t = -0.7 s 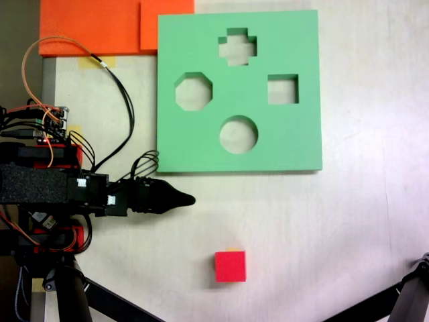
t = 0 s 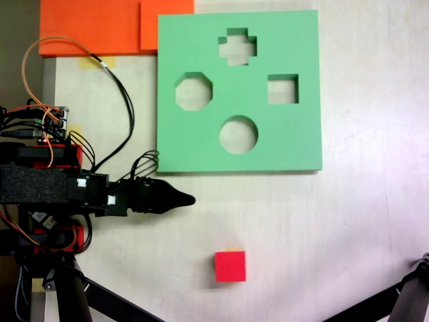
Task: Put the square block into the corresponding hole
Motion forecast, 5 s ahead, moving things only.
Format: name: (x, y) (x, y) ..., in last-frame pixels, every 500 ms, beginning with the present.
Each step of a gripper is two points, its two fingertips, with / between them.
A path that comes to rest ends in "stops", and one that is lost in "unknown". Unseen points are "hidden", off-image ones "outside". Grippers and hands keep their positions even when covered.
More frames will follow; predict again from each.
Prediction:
red square block: (231, 266) (231, 266) (231, 266) (231, 266) (231, 266) (231, 266) (230, 261) (231, 238) (244, 192) (257, 147) (268, 108)
gripper: (158, 196)/(178, 194) (156, 207)/(177, 209) (132, 204)/(163, 208) (141, 205)/(197, 213) (166, 223)/(229, 242) (171, 226)/(232, 246) (197, 234)/(233, 247) (196, 234)/(226, 244) (191, 220)/(223, 227) (223, 154)/(253, 141) (242, 113)/(268, 93)

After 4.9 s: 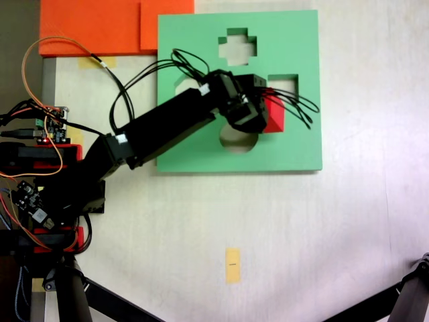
red square block: (267, 111) (272, 98) (276, 84) (278, 82) (281, 83) (282, 83) stops
gripper: (242, 118)/(269, 100) (252, 101)/(276, 80) (253, 93)/(275, 71) (254, 94)/(277, 73) (257, 96)/(280, 75) (258, 99)/(285, 76) (241, 113)/(286, 72) (209, 117)/(248, 82) (162, 177)/(196, 166) (159, 192)/(180, 188) (157, 192)/(178, 188)

